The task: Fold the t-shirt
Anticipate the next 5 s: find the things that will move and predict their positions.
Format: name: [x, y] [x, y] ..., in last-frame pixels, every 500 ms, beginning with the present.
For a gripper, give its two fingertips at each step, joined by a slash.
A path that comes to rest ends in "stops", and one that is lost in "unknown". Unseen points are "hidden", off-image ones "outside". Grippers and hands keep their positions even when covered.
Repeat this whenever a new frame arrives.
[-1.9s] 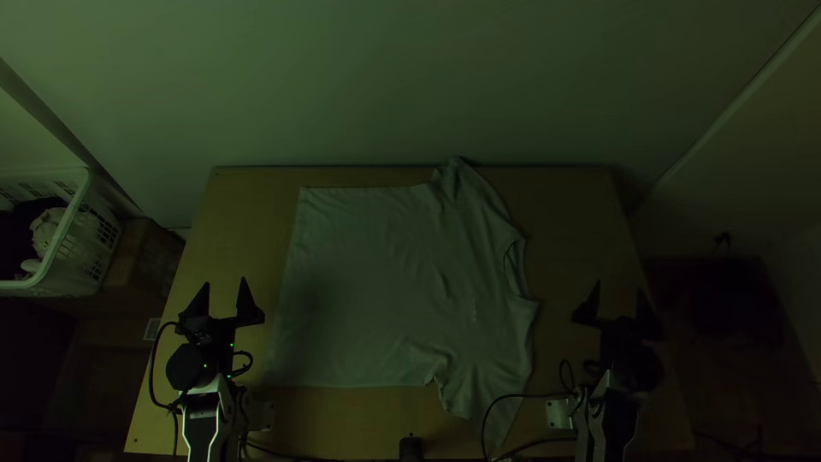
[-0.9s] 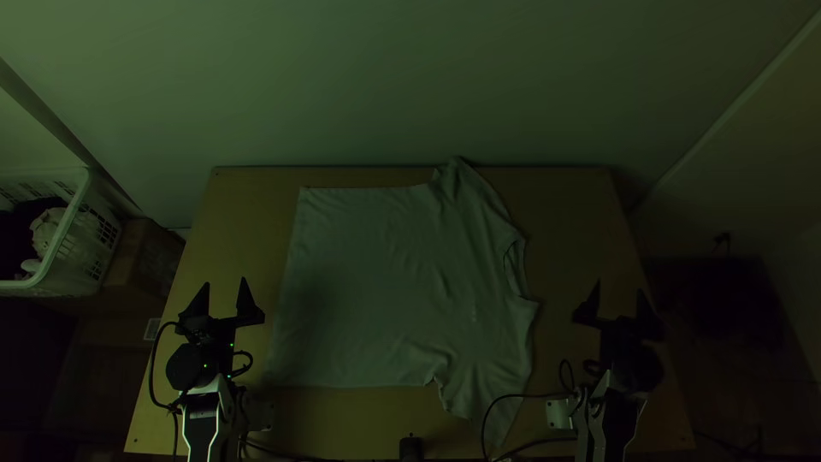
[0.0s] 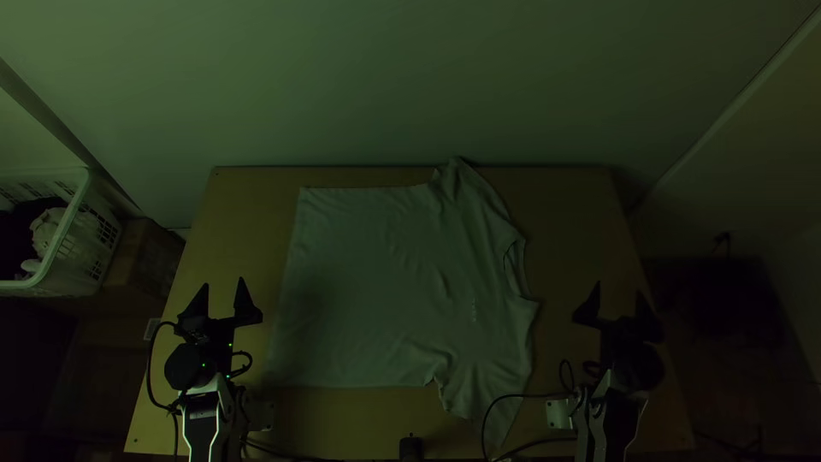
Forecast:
robot's left gripper: [207, 284]/[247, 278] [196, 275]/[238, 268] [176, 227]/[221, 220] [173, 176]/[218, 169] [207, 155]/[248, 152] [240, 157]/[275, 155] [265, 174]/[297, 171] [282, 187]/[312, 186] [285, 191]/[315, 192] stops
robot's right gripper: [596, 280]/[638, 289] [611, 266]/[656, 277] [632, 214]/[680, 225] [614, 156]/[662, 160] [563, 120]/[604, 120] [519, 128]/[555, 127] [508, 141]/[541, 143] [501, 146]/[533, 148] [501, 146]/[532, 149] [494, 149]/[525, 152] [482, 169]/[510, 173]

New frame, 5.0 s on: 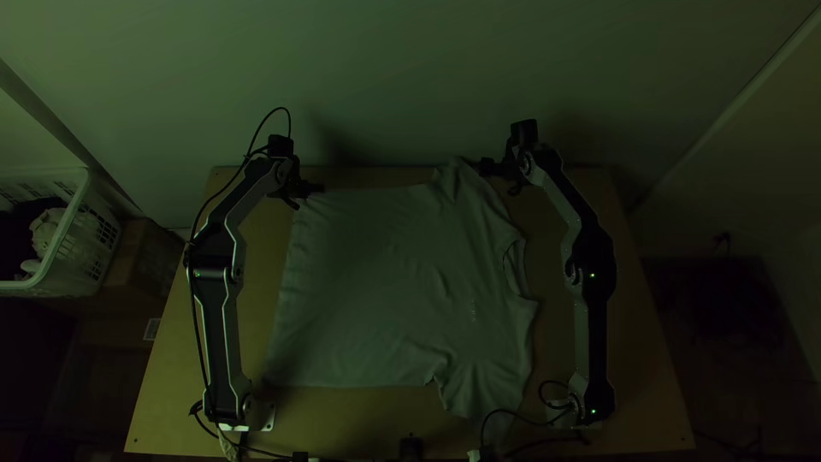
robot's left gripper: [285, 191]/[315, 193] [282, 193]/[312, 194] [282, 193]/[311, 195] [294, 171]/[294, 171] [294, 178]/[294, 178] [294, 189]/[294, 189] [289, 194]/[289, 194] [287, 213]/[287, 213] [283, 231]/[283, 231] [283, 249]/[283, 249] [267, 252]/[299, 252]
robot's right gripper: [482, 169]/[510, 173] [477, 179]/[504, 183] [474, 182]/[502, 185] [490, 174]/[518, 178] [493, 167]/[523, 171] [496, 181]/[527, 184] [497, 194]/[530, 197] [496, 216]/[530, 217] [504, 237]/[538, 237] [506, 258]/[539, 255] [508, 258]/[542, 256]

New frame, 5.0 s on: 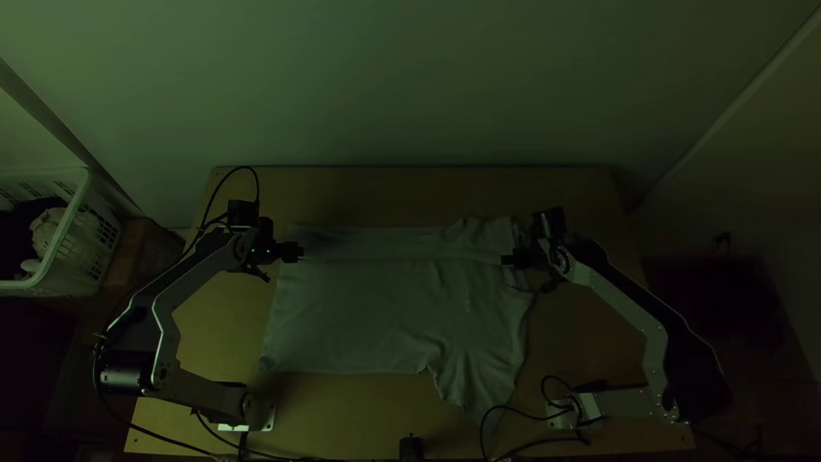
light grey t-shirt: [404, 304] [404, 304] [404, 304] [404, 304] [404, 304] [404, 304] [404, 304] [404, 304] [404, 303] [405, 300] [406, 284]
robot's left gripper: [268, 253]/[300, 253] [259, 246]/[293, 247] [245, 291]/[279, 299] [234, 338]/[267, 351] [241, 351]/[271, 368] [242, 355]/[271, 374] [244, 352]/[271, 373] [244, 348]/[271, 367] [242, 347]/[269, 366] [245, 339]/[272, 357] [248, 306]/[278, 317]
robot's right gripper: [508, 257]/[542, 255] [524, 260]/[561, 260] [519, 287]/[555, 295] [516, 294]/[552, 303] [515, 295]/[550, 304] [515, 297]/[551, 306] [509, 344]/[546, 345] [499, 372]/[535, 365] [488, 380]/[523, 372] [485, 365]/[519, 358] [492, 333]/[526, 330]

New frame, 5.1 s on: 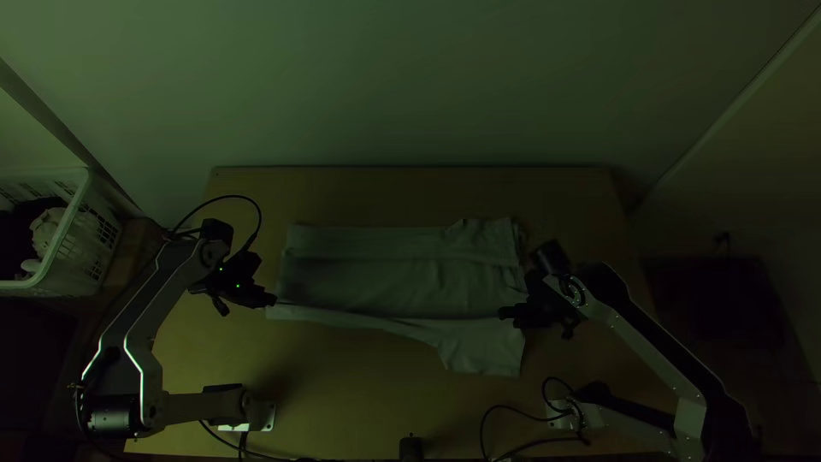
light grey t-shirt: [407, 281] [404, 267] [403, 261] [403, 259] [404, 257] [404, 257] [404, 257] [405, 257] [402, 256] [357, 255] [325, 253]
robot's left gripper: [247, 301]/[277, 311] [264, 275]/[264, 275] [267, 243]/[267, 243] [262, 226]/[292, 231] [268, 215]/[295, 212] [264, 234]/[283, 225] [263, 253]/[279, 242] [297, 254]/[312, 245] [313, 248]/[334, 240] [252, 245]/[278, 236] [219, 234]/[254, 230]
robot's right gripper: [495, 326]/[529, 325] [497, 281]/[530, 283] [493, 250]/[525, 254] [492, 233]/[522, 237] [510, 195]/[540, 202] [541, 166]/[571, 178] [554, 160]/[586, 173] [554, 167]/[586, 179] [555, 174]/[587, 187] [551, 184]/[582, 196] [552, 189]/[583, 201]

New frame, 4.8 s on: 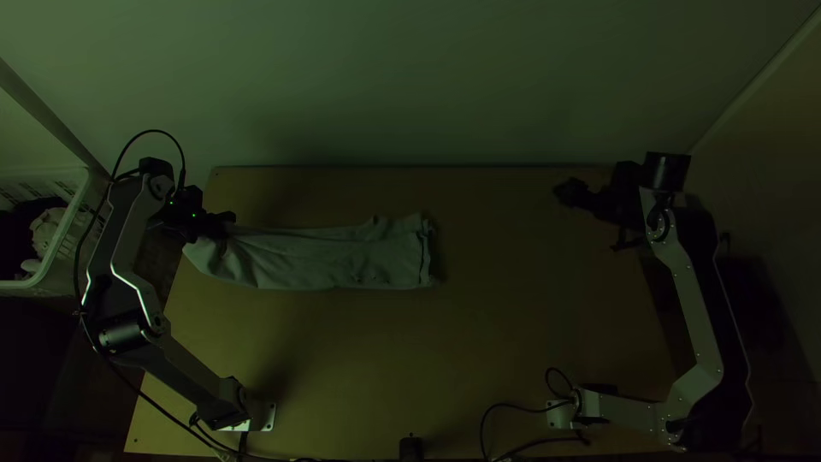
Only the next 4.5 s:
light grey t-shirt: [316, 254] [339, 252] [360, 252] [373, 254] [379, 254] stops
robot's left gripper: [209, 240]/[242, 233] [263, 225]/[300, 227] [321, 223]/[356, 226] [364, 231]/[397, 237] [406, 229]/[436, 227] [361, 189]/[392, 186] [269, 158]/[306, 155] [194, 165]/[240, 164] [152, 222]/[205, 218] [174, 266]/[223, 261]
robot's right gripper: [550, 186]/[581, 198] [556, 193]/[587, 206] [571, 204]/[601, 218] [566, 216]/[595, 230] [560, 218]/[589, 231] [568, 202]/[599, 214] [614, 168]/[658, 173] [644, 169]/[701, 170] [631, 216]/[688, 218] [594, 246]/[644, 247]

